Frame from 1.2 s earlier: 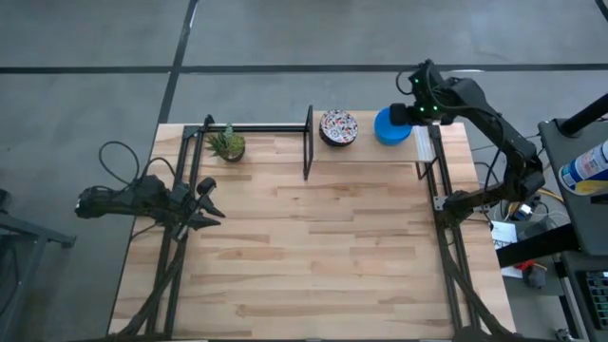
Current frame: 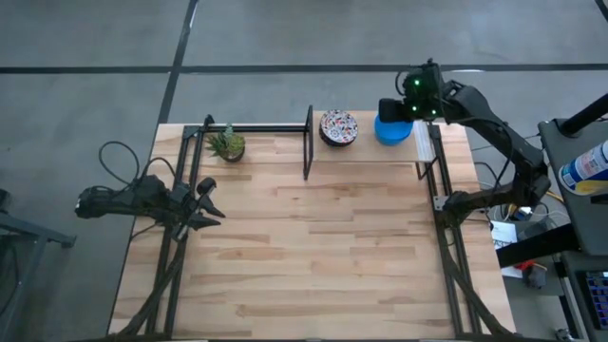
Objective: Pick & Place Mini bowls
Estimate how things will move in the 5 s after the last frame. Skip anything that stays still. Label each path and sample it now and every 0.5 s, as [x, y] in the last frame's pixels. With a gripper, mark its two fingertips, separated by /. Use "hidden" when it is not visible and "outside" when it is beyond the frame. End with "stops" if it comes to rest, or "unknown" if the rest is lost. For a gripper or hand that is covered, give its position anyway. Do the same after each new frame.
robot's right gripper: [387, 113]/[387, 113] [372, 127]/[372, 127] [346, 149]/[346, 149] [363, 180]/[363, 180] [383, 199]/[383, 199] [383, 202]/[383, 202] [393, 203]/[393, 203] [394, 217]/[394, 217] [390, 222]/[390, 222] stops

